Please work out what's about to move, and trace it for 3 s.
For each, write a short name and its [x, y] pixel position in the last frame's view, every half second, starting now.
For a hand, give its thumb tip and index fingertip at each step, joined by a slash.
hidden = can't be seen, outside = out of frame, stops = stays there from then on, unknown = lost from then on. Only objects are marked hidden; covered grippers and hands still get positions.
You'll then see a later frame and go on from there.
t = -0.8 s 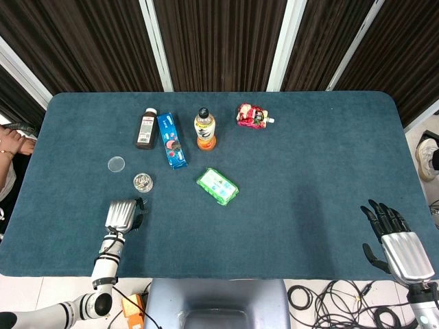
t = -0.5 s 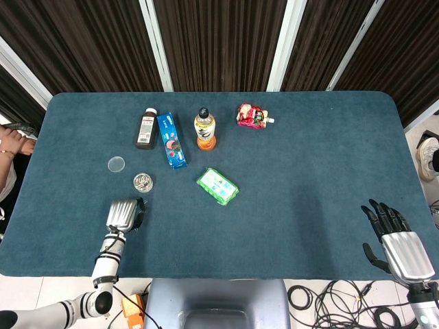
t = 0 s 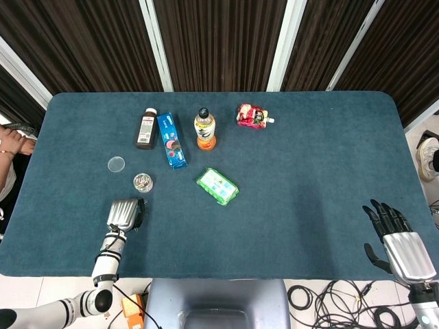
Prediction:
left robot hand: [144, 213]/[144, 210] [138, 200]/[138, 196] [136, 186]/[136, 182] [141, 178]/[140, 174] [145, 180]/[143, 173] [141, 183]/[142, 170] [102, 219]/[100, 180]
right robot hand: [366, 243]/[364, 206] [367, 242]/[365, 204] [371, 241]/[370, 203] [375, 241]/[376, 202] [376, 241]/[377, 202] [374, 241]/[375, 203] [370, 243]/[368, 204]

